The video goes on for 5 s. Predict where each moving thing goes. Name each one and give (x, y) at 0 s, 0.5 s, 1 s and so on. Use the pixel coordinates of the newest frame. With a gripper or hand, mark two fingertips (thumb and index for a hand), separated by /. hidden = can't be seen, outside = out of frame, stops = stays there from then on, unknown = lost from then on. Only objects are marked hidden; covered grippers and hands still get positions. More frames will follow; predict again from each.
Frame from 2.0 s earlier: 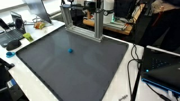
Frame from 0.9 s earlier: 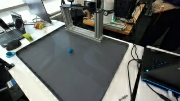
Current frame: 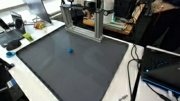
gripper: outside outside outside/(95, 1) (85, 3)/(95, 4) (84, 4)/(94, 6) (84, 4)/(94, 6) (84, 4)/(94, 6) (84, 3)/(93, 5) (84, 4)/(93, 6) stops

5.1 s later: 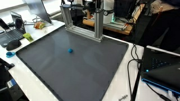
wooden roller with black grip block: (89, 15) (89, 15) (88, 15) (88, 15) (88, 15) (82, 19) (76, 24) (74, 26) (71, 34) (69, 40) (68, 42)
gripper: (84, 5)/(93, 7) (84, 4)/(93, 7) (85, 5)/(92, 7) (86, 6)/(90, 7) (85, 6)/(89, 7) (80, 4)/(85, 5) (72, 11)/(77, 13) (69, 15)/(74, 16) (67, 23)/(72, 25) (66, 31)/(69, 33) (64, 33)/(68, 35)

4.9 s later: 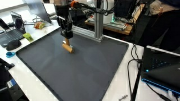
wooden roller with black grip block: (68, 42) (68, 42) (68, 43) (69, 43) (69, 44) (68, 44) (67, 45) (68, 44) (70, 44) (71, 43) (72, 44)
gripper: (64, 33)/(68, 35) (64, 33)/(68, 36) (65, 34)/(68, 36) (65, 34)/(69, 37) (65, 35)/(69, 37) (65, 35)/(68, 38) (64, 36)/(67, 39) (64, 36)/(68, 38) (65, 35)/(68, 38) (67, 35)/(71, 37) (67, 36)/(70, 38)

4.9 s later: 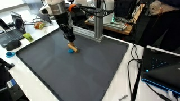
wooden roller with black grip block: (72, 44) (71, 44) (69, 45) (69, 45) (69, 45) (69, 45) (68, 46) (67, 46) (67, 46) (68, 46) (69, 45)
human hand: outside outside outside (169, 1)/(173, 5) (167, 1)/(172, 6) (166, 2)/(171, 6) stops
gripper: (67, 36)/(71, 38) (66, 36)/(69, 38) (65, 36)/(68, 39) (65, 36)/(68, 39) (64, 37)/(68, 39) (64, 37)/(67, 39) (63, 37)/(67, 40) (63, 37)/(67, 40) (63, 38)/(66, 40) (64, 37)/(67, 40) (64, 37)/(68, 39)

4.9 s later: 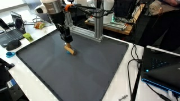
wooden roller with black grip block: (69, 45) (69, 46) (69, 46) (70, 46) (68, 40) (66, 33) (65, 32) (65, 33) (66, 37) (67, 41) (67, 46)
gripper: (64, 37)/(68, 39) (65, 37)/(68, 40) (64, 38)/(68, 40) (66, 38)/(71, 40) (66, 31)/(71, 33) (62, 21)/(64, 23) (63, 20)/(62, 23) (65, 21)/(61, 24) (65, 23)/(62, 26) (66, 33)/(63, 36) (66, 36)/(63, 39)

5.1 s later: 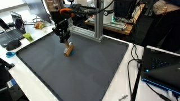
human hand: outside outside outside outside outside outside outside outside outside (171, 1)/(175, 1) (167, 2)/(171, 1)
gripper: (66, 36)/(63, 39) (67, 36)/(64, 40) (67, 37)/(64, 40) (67, 37)/(64, 41) (67, 37)/(65, 41) (68, 37)/(66, 41) (68, 38)/(66, 41) (69, 38)/(66, 41) (69, 38)/(67, 42) (68, 38)/(65, 42) (68, 38)/(64, 41)

